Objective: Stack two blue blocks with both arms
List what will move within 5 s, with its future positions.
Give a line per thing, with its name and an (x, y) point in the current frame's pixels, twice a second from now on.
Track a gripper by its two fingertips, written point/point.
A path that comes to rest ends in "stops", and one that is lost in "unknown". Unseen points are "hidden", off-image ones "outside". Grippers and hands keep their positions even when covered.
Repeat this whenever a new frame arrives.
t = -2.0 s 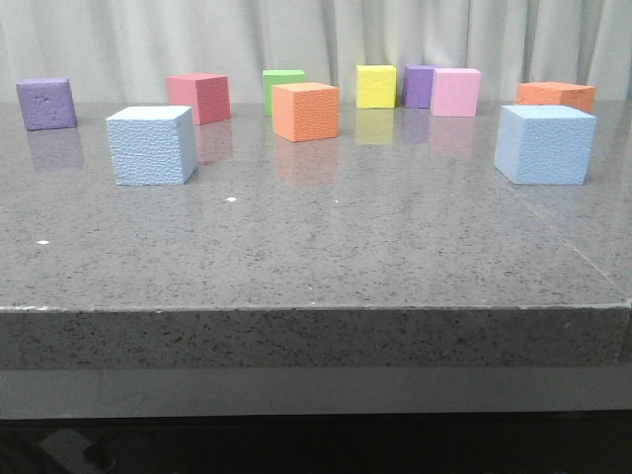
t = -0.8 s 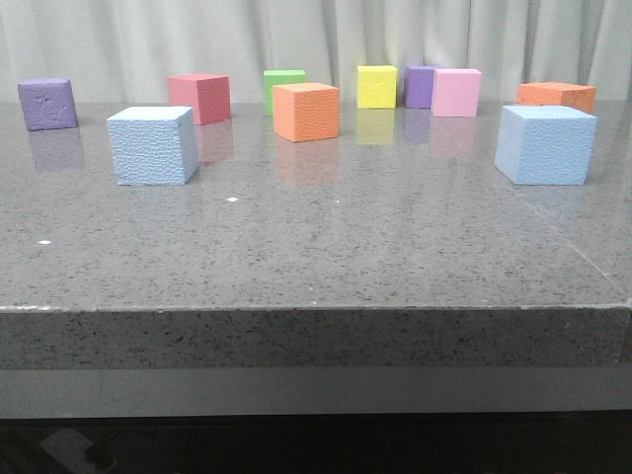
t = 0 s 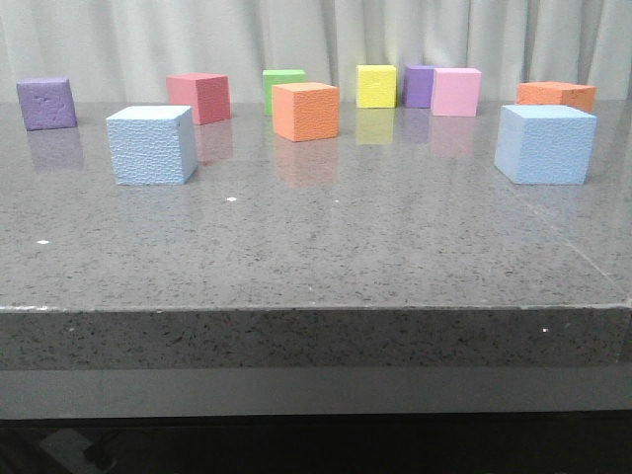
light blue foam block: (545, 144) (545, 144) (545, 144) (545, 144) (545, 144) (545, 144) (545, 144) (545, 143) (491, 132) (364, 139) (357, 146)
robot's right gripper: outside outside outside outside outside (526, 7)/(600, 18) (505, 69)/(575, 72) (496, 137)/(561, 140) (451, 98)/(505, 101) (320, 119)/(375, 126) (315, 123)/(381, 131)

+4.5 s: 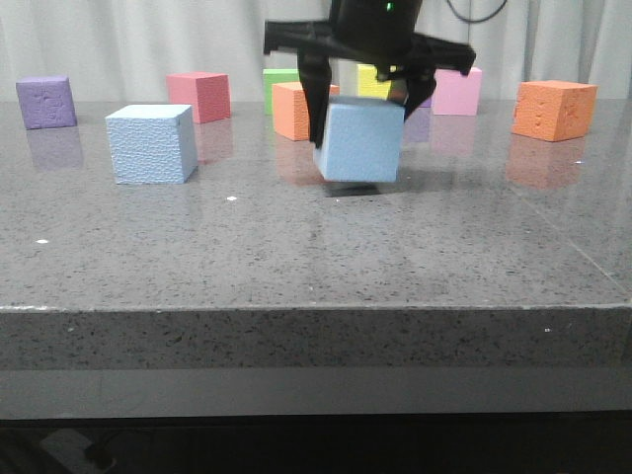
light blue foam block: (359, 139) (357, 147) (354, 154) stops
light blue foam block: (152, 144) (152, 144) (152, 144) (152, 144) (152, 144) (152, 144) (152, 144) (152, 144) (153, 144) (162, 131) (243, 31)
robot's left gripper: outside outside outside outside outside outside outside (65, 32)/(131, 34) (122, 118)/(181, 121) (131, 126)/(178, 128) (234, 1)/outside
robot's right gripper: (320, 123)/(374, 130) (315, 120)/(381, 128) outside outside outside stops

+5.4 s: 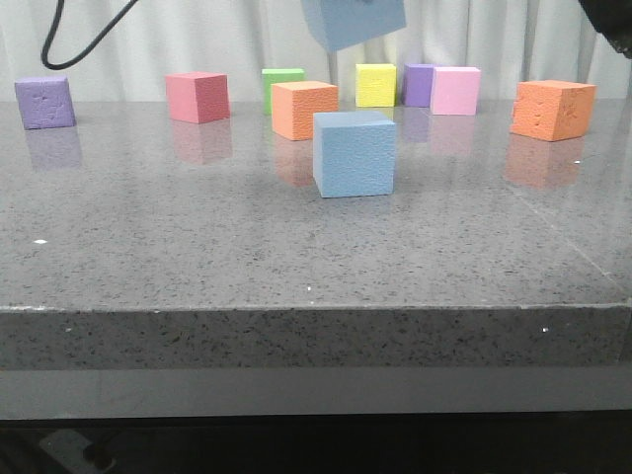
light blue foam block: (352, 4) (349, 53) (350, 58) (351, 69) (352, 79) stops
robot's left gripper: outside (340, 23)/(350, 40) (340, 28)/(349, 45) (340, 34)/(350, 54) (342, 35)/(353, 55) (342, 33)/(356, 57) outside outside outside outside outside

